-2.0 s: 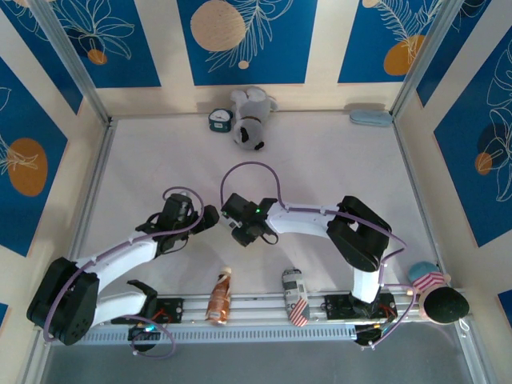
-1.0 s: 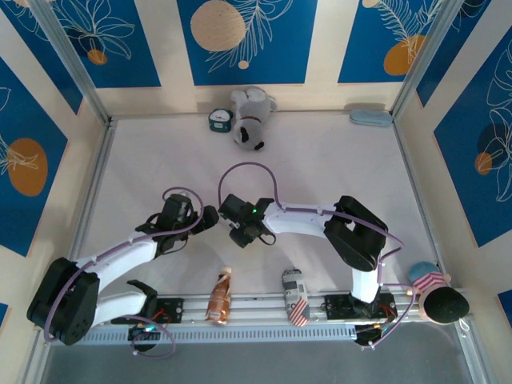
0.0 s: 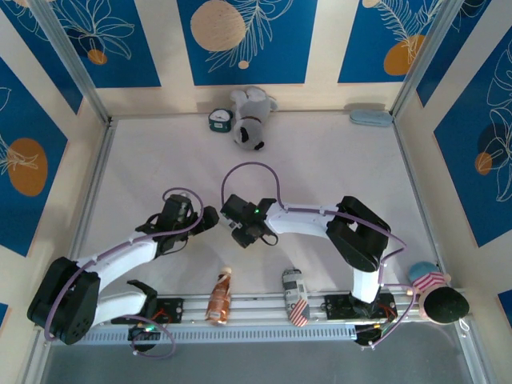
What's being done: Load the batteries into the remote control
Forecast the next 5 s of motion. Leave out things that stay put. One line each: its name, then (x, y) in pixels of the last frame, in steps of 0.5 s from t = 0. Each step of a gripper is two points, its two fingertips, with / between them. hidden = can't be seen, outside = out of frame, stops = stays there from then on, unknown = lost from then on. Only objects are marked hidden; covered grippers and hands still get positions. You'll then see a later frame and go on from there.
robot's left gripper: (190, 226)/(213, 215) (191, 226)/(213, 215) (191, 226)/(213, 216) (191, 227)/(214, 216) (193, 228)/(216, 218) (201, 212)/(224, 205) (205, 202)/(227, 197) (204, 201)/(226, 196) (204, 202)/(226, 196) (205, 201)/(226, 196) (210, 202)/(227, 198)
robot's right gripper: (243, 237)/(252, 227) (243, 237)/(252, 228) (241, 237)/(252, 227) (240, 238)/(253, 225) (237, 228)/(254, 217) (251, 237)/(263, 240) (246, 235)/(256, 240) (245, 234)/(254, 240) (244, 233)/(253, 239) (242, 232)/(249, 236) (244, 227)/(251, 231)

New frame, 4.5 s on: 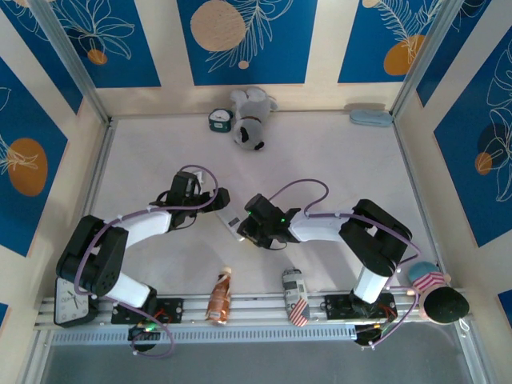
robot's left gripper: (205, 201)/(226, 196) (210, 202)/(227, 198) (215, 205)/(228, 201) (215, 207)/(226, 203) (214, 211)/(224, 207) stops
robot's right gripper: (242, 232)/(249, 236) (244, 226)/(251, 231) (243, 226)/(250, 230) (242, 228)/(249, 233) (244, 230)/(250, 235) (242, 230)/(249, 235) (240, 229)/(249, 234) (249, 226)/(257, 229) (246, 233)/(253, 236) (243, 232)/(248, 234) (243, 232)/(249, 234)

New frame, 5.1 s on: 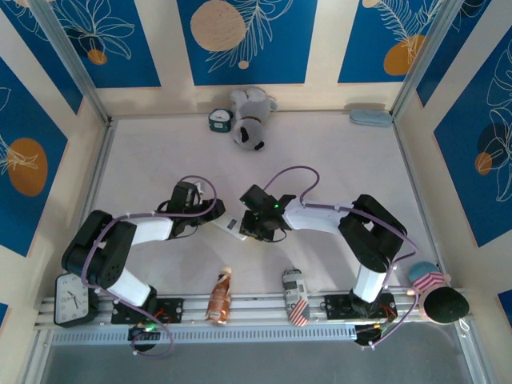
white and red remote control: (229, 226) (229, 226) (230, 226) (229, 226) (229, 226) (229, 226) (229, 226) (229, 226) (229, 226) (227, 224) (230, 197)
robot's left gripper: (214, 212)/(224, 208) (215, 212)/(223, 209) (215, 212)/(223, 209) (215, 212)/(223, 209) (215, 212)/(223, 208) (212, 213)/(221, 210) (198, 208)/(221, 201) (184, 211)/(208, 203) (182, 217)/(206, 208) (182, 219)/(205, 209) (201, 197)/(214, 189)
robot's right gripper: (245, 232)/(250, 234) (246, 233)/(251, 235) (245, 233)/(252, 235) (244, 233)/(250, 235) (243, 233)/(248, 235) (242, 232)/(250, 235) (239, 227)/(257, 225) (237, 237)/(252, 223) (235, 237)/(249, 221) (235, 234)/(245, 224) (235, 206)/(244, 206)

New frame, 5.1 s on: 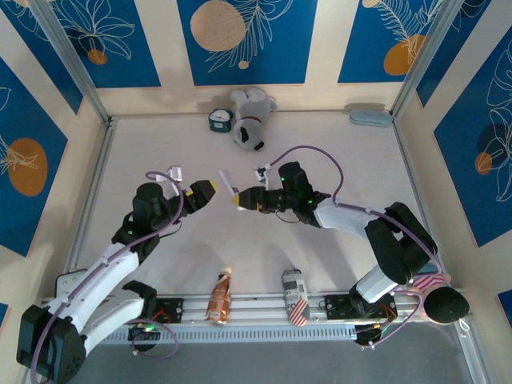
white and red remote control: (231, 190) (227, 184) (223, 177) (221, 177) (213, 189) (204, 206) (202, 211) stops
robot's left gripper: (204, 192)/(215, 184) (217, 181)/(223, 173) (227, 177)/(230, 171) (226, 177)/(229, 172) (211, 190)/(222, 186) (201, 207)/(215, 206) (197, 213)/(211, 213) (197, 212)/(212, 213) (195, 213)/(213, 213) (166, 177)/(197, 172) (133, 200)/(163, 197)
robot's right gripper: (235, 201)/(242, 203) (229, 188)/(231, 192) (227, 187)/(229, 193) (227, 186)/(229, 193) (253, 185)/(265, 189) (272, 201)/(289, 202) (276, 199)/(293, 200) (278, 198)/(295, 199) (281, 199)/(298, 200) (298, 189)/(323, 193) (317, 191)/(346, 188)

